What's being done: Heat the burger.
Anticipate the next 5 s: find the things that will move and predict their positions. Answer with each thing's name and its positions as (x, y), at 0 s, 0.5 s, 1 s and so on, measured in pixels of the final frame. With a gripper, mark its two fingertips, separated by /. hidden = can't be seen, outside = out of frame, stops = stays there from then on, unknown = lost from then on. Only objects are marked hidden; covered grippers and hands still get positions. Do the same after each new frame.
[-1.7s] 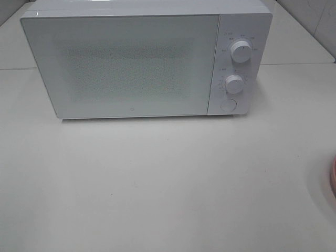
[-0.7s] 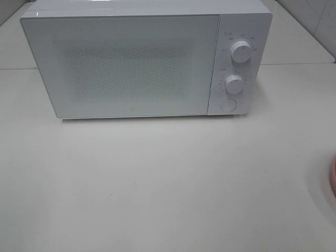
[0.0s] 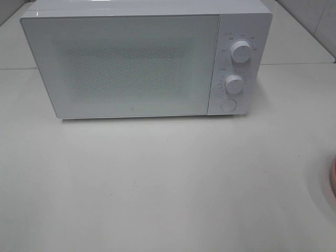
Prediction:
black robot gripper: outside outside (300, 56)/(299, 62) (285, 75)/(284, 81) (251, 96)/(250, 102) (241, 103)/(242, 109) (250, 106)/(252, 114) (256, 120)/(257, 124) (246, 124)/(247, 128) (239, 115)/(240, 119) (233, 114)/(234, 117)

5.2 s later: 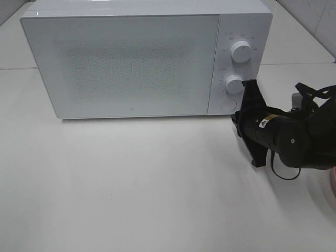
white microwave door: (128, 68) (128, 68) (128, 68) (128, 68) (128, 68) (121, 83) (103, 102) (85, 116) (80, 119) stops
black robot gripper: (232, 115)/(233, 119) (235, 105)/(236, 109) (231, 104)/(232, 108) (227, 103)/(228, 107) (226, 102)/(227, 106) (224, 103)/(225, 106) (224, 102)/(225, 106) (224, 99)/(225, 103) (228, 92)/(231, 101) (243, 85)/(250, 103) (257, 77)/(269, 105)

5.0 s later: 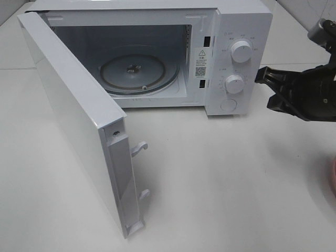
black robot gripper: (257, 77)/(269, 105) (302, 110)/(301, 131) (323, 134)/(313, 153) (327, 151)/(313, 171) (331, 161)/(317, 180) (335, 169)/(321, 187) (335, 168)/(328, 185) (335, 165)/(335, 181) (335, 161)/(335, 172) (335, 157)/(335, 167) (335, 155)/(335, 165)

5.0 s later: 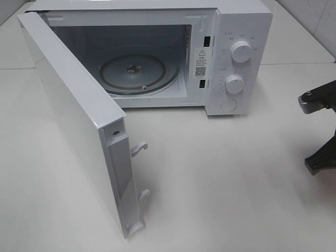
pink plate: hidden hidden (335, 153) (327, 144) (308, 134) (269, 129) (227, 130) (204, 127) (195, 121) (184, 116) (177, 121)
burger: hidden hidden hidden hidden (305, 110) (258, 103) (210, 104) (185, 103) (175, 98) (164, 95) (156, 102)
black robot gripper: (335, 155)/(335, 165) (335, 157)/(335, 168) (335, 171)/(335, 181) (333, 161)/(331, 171) (319, 150)/(317, 161) (284, 145)/(282, 156) (247, 148)/(247, 159) (229, 145)/(230, 156) (223, 139)/(224, 149) (214, 134)/(216, 144) (208, 137)/(210, 147)

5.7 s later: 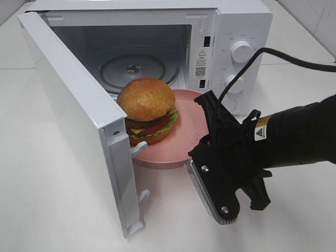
pink plate: (167, 129) (156, 109) (148, 95) (144, 86) (140, 80) (137, 76) (135, 72) stops
burger: (146, 111) (142, 92) (134, 79) (129, 72) (125, 66) (122, 62) (123, 58) stops
black robot gripper: (200, 142)/(202, 152) (185, 120)/(187, 129) (173, 104)/(176, 113) (164, 95)/(167, 103) (154, 87)/(156, 94) (146, 81)/(148, 89) (144, 76)/(146, 86) (144, 69)/(147, 89) (147, 65)/(151, 94) (166, 76)/(169, 109) (187, 88)/(189, 124)

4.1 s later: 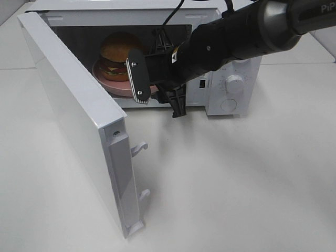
black robot gripper: (148, 65)/(152, 95) (168, 78)/(172, 112) (190, 88)/(192, 125) (211, 92)/(207, 131) (235, 103)/(217, 137) (278, 125)/(259, 150) (323, 140)/(307, 165) outside outside outside outside

